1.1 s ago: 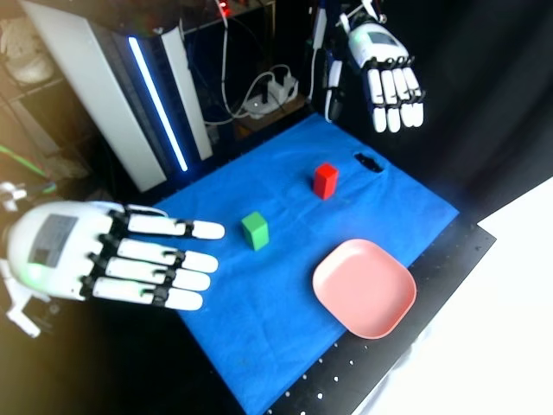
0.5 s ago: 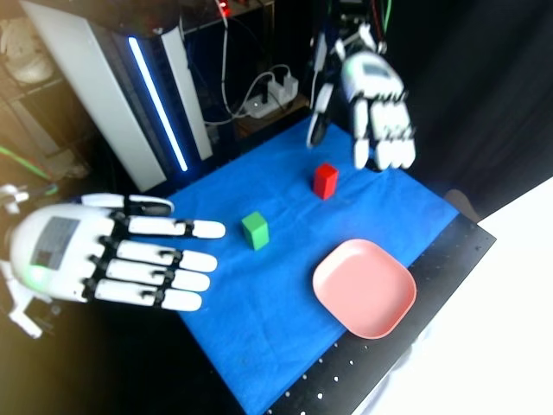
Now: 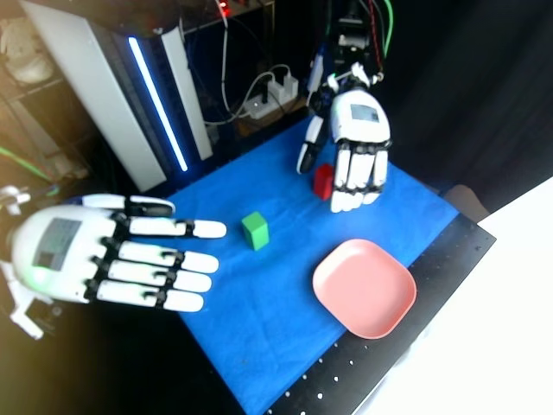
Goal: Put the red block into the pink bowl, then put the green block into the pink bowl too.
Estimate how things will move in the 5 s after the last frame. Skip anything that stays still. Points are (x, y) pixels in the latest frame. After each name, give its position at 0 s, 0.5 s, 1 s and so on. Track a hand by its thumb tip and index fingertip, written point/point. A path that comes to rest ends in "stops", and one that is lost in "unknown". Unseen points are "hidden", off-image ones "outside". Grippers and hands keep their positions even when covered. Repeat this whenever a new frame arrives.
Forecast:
red block: (325, 181) (335, 180) (354, 193) (363, 228) (351, 271) (352, 277) stops
green block: (255, 231) (255, 231) (255, 231) (255, 231) (255, 231) (255, 231) hidden hidden hidden (279, 251) hidden
left robot hand: (174, 209)/(226, 230) (175, 210)/(227, 231) (175, 213)/(228, 234) (178, 216)/(230, 236) (181, 217)/(234, 238) (179, 216)/(233, 234) (203, 216)/(257, 228) (245, 216)/(296, 223) (245, 228)/(277, 240) (270, 245)/(306, 258) (330, 255)/(369, 269)
right robot hand: (301, 172)/(336, 210) (320, 177)/(334, 196) (335, 189)/(350, 206) (342, 214)/(369, 242) (332, 233)/(384, 291) (327, 185)/(381, 225) (325, 154)/(377, 179) (324, 137)/(380, 154) (328, 136)/(385, 151) (327, 137)/(380, 152) (323, 139)/(375, 156)

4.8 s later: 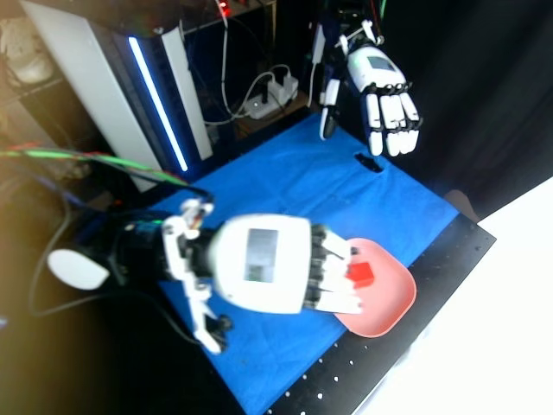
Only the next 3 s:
red block: (352, 277) hidden (347, 287) (349, 284) stops
green block: hidden (363, 281) (364, 306) (377, 305) (382, 304) stops
left robot hand: (315, 244)/(354, 253) (353, 272)/(391, 293) (353, 297)/(390, 327) (354, 270)/(427, 313) (341, 243)/(438, 281) (243, 195)/(312, 213) (181, 204)/(218, 252)
right robot hand: (324, 138)/(376, 155) (321, 141)/(374, 157) (317, 143)/(369, 163) (316, 143)/(368, 165) (317, 142)/(372, 163) (312, 122)/(369, 128) (308, 118)/(367, 119)

